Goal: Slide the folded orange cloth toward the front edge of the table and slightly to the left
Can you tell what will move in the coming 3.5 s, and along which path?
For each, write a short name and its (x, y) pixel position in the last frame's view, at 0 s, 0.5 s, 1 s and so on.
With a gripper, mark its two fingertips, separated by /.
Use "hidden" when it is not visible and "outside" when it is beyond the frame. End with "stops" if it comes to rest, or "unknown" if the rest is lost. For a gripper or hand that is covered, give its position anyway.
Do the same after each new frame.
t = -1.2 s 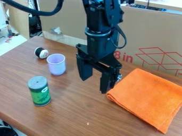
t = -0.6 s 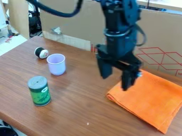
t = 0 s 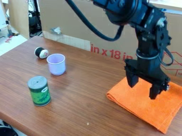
folded orange cloth: (150, 97) (148, 99) (143, 107) (137, 115) (131, 123) (128, 124) (124, 126) (120, 128)
black robot gripper: (133, 87)/(152, 99) (135, 95)/(155, 107) (127, 105)/(147, 116) (118, 114)/(140, 125) (110, 124)/(133, 134) (98, 101)/(119, 111) (86, 79)/(106, 87) (74, 56)/(93, 64)

